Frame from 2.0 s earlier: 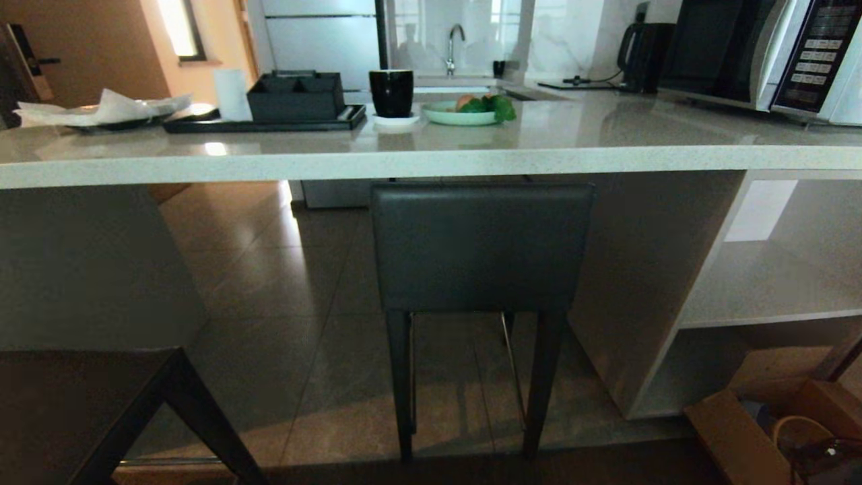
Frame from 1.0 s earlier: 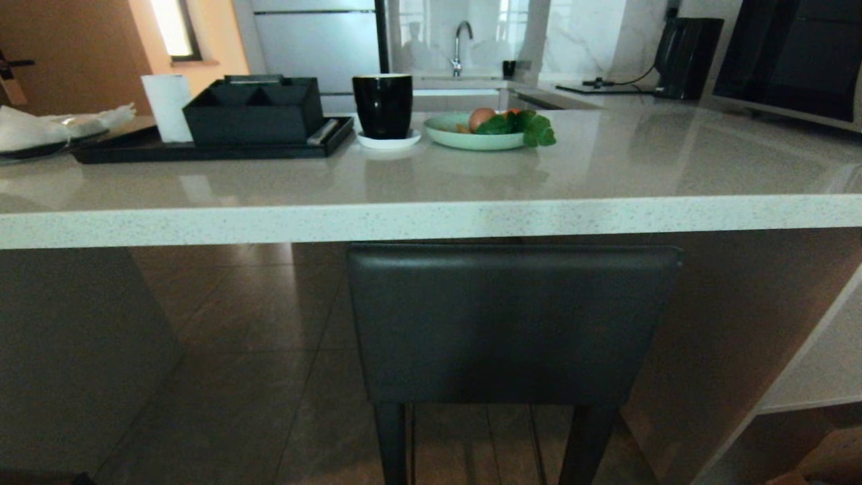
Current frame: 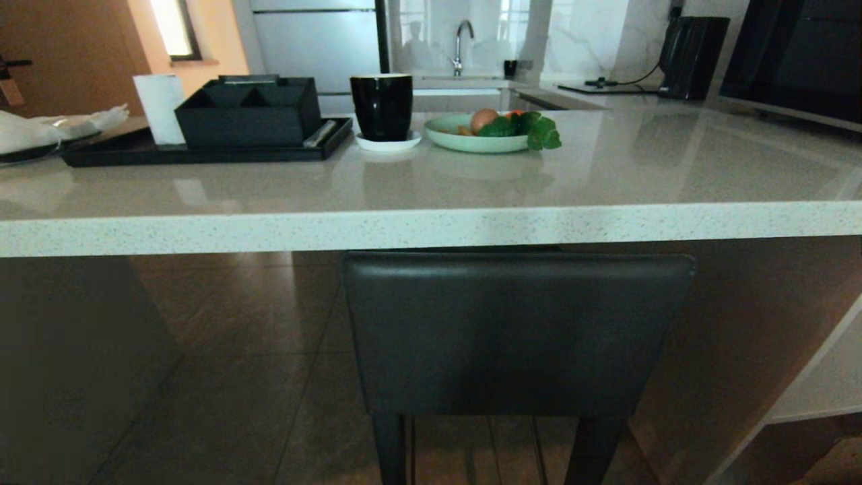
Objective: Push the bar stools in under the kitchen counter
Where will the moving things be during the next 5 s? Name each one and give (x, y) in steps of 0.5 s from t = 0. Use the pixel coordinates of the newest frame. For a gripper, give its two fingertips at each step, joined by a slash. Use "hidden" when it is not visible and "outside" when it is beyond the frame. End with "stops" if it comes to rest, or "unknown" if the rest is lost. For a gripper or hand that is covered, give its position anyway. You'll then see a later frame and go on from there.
dark leather bar stool: (515, 364) (470, 361) (461, 361) stops
robot's left gripper: outside outside outside outside outside outside outside outside outside outside (156, 370)/(202, 439)
robot's right gripper: outside outside outside outside outside outside outside outside (823, 442)/outside (756, 415)/(822, 379) (697, 398)/(742, 354)

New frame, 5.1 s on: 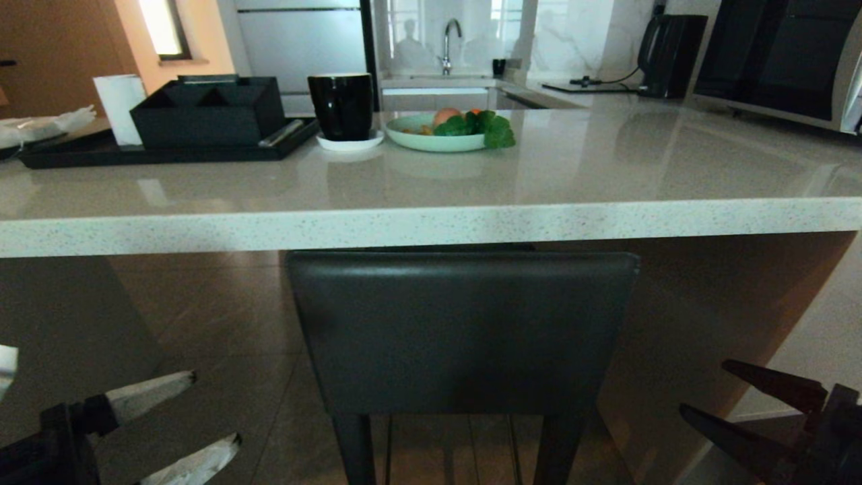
dark leather bar stool: hidden hidden hidden hidden hidden hidden hidden (84, 451) (104, 420) (112, 398) (117, 381)
robot's left gripper: (196, 364)/(238, 426) (262, 322)/(296, 378) (296, 308)/(329, 355) (305, 298)/(337, 339) (334, 300)/(365, 342) (340, 300)/(373, 337) (352, 303)/(385, 345) (357, 306)/(390, 353) (351, 318)/(383, 369) (353, 321)/(384, 378) (356, 326)/(387, 388)
robot's right gripper: (680, 397)/(721, 354) (634, 382)/(658, 330) (609, 357)/(630, 310) (592, 351)/(614, 307) (568, 350)/(587, 302) (549, 349)/(569, 299) (546, 353)/(566, 302) (548, 356)/(567, 303) (551, 363)/(571, 309) (555, 368)/(575, 312) (560, 373)/(579, 315)

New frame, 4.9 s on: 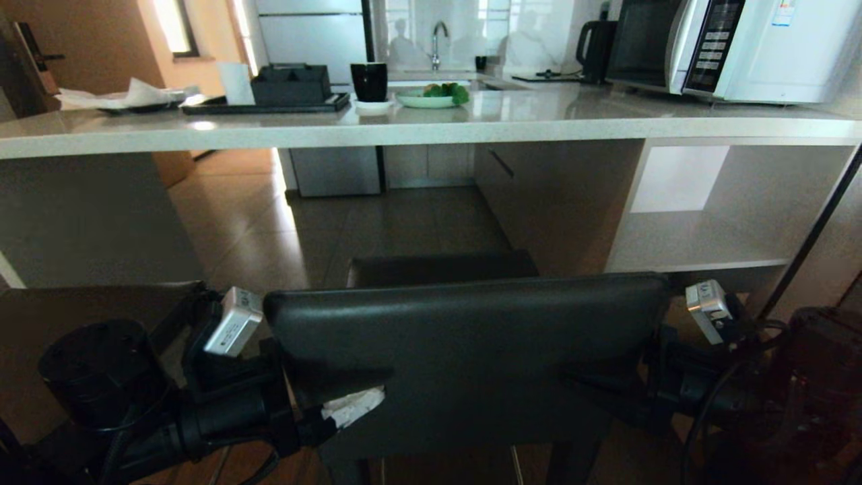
robot's left gripper: (356, 326)/(387, 387) (356, 325)/(387, 386) (326, 319)/(359, 369) (262, 331)/(297, 381) (135, 301)/(191, 342) (16, 353)/(100, 353) (54, 371)/(129, 417) (59, 431)/outside outside outside outside
robot's right gripper: (559, 372)/(578, 314) (560, 374)/(579, 316) (571, 376)/(590, 320) (622, 372)/(641, 322) (696, 327)/(732, 296) (828, 278)/outside outside outside outside outside outside

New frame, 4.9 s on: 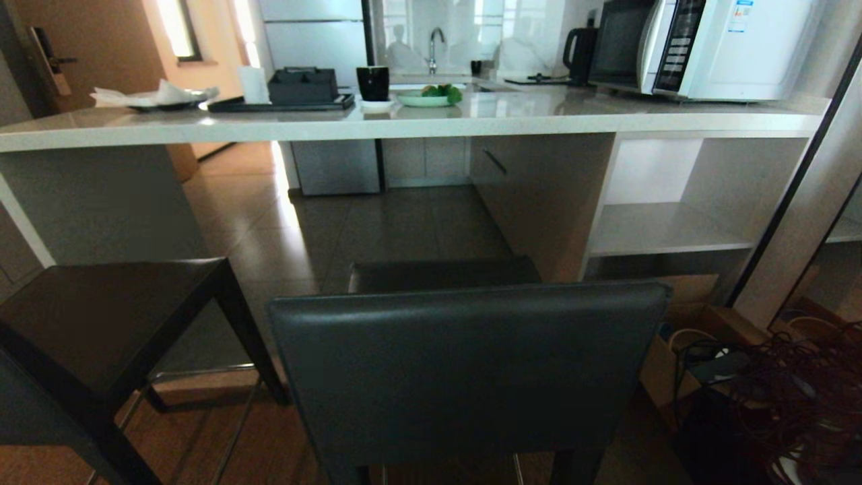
dark leather bar stool: (467, 376) (467, 376) (467, 376) (467, 376) (467, 376) (467, 376) (467, 376) (470, 375) (481, 371) (492, 367) (547, 365)
dark leather bar stool: (121, 369) (121, 369) (121, 369) (121, 369) (121, 369) (121, 369) (121, 369) (122, 369) (125, 367) (128, 364) (141, 364)

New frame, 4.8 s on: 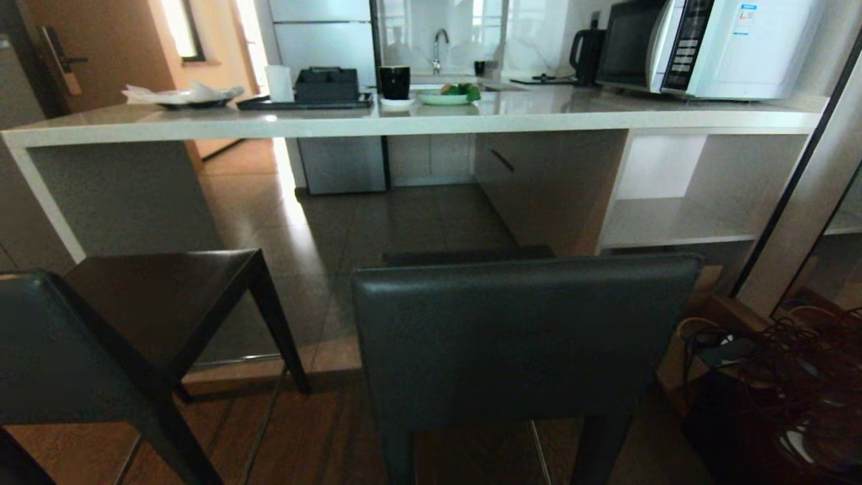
dark leather bar stool: (520, 365) (587, 364) (643, 365) (681, 366) (706, 366) (727, 366) (735, 366) stops
dark leather bar stool: (135, 364) (151, 365) (172, 366) (201, 367) (260, 368) (329, 369) (347, 366) stops

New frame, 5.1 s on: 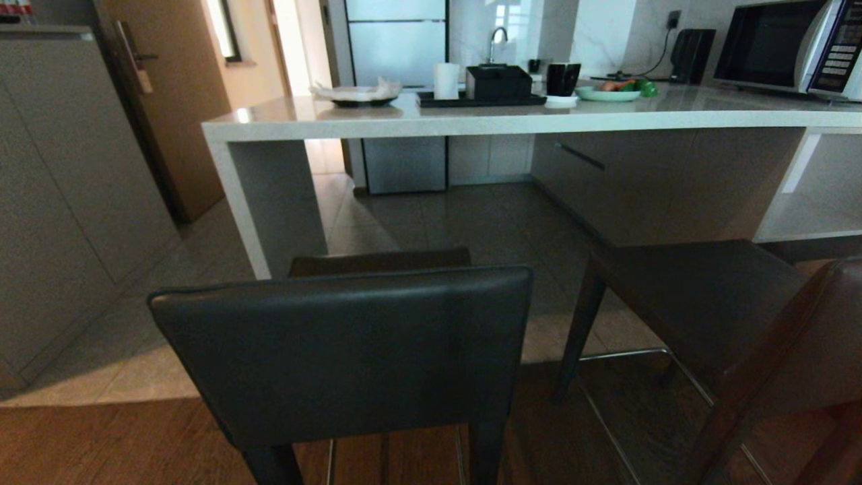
robot's left gripper: outside (17, 412)/outside (114, 404)/outside (196, 360)/(245, 419) (156, 350)/(215, 384) (158, 346)/(214, 369) (191, 315)/(239, 340) (211, 321)/(252, 348) (212, 313)/(253, 339) (224, 315)/(263, 340) (226, 313)/(265, 335)
robot's right gripper: outside outside (736, 381)/(763, 311) (616, 413)/(634, 331) (535, 371)/(570, 309) (501, 371)/(542, 314) (490, 361)/(532, 308) (479, 340)/(527, 297) (472, 344)/(521, 302) (462, 329)/(513, 294) (461, 311)/(513, 280)

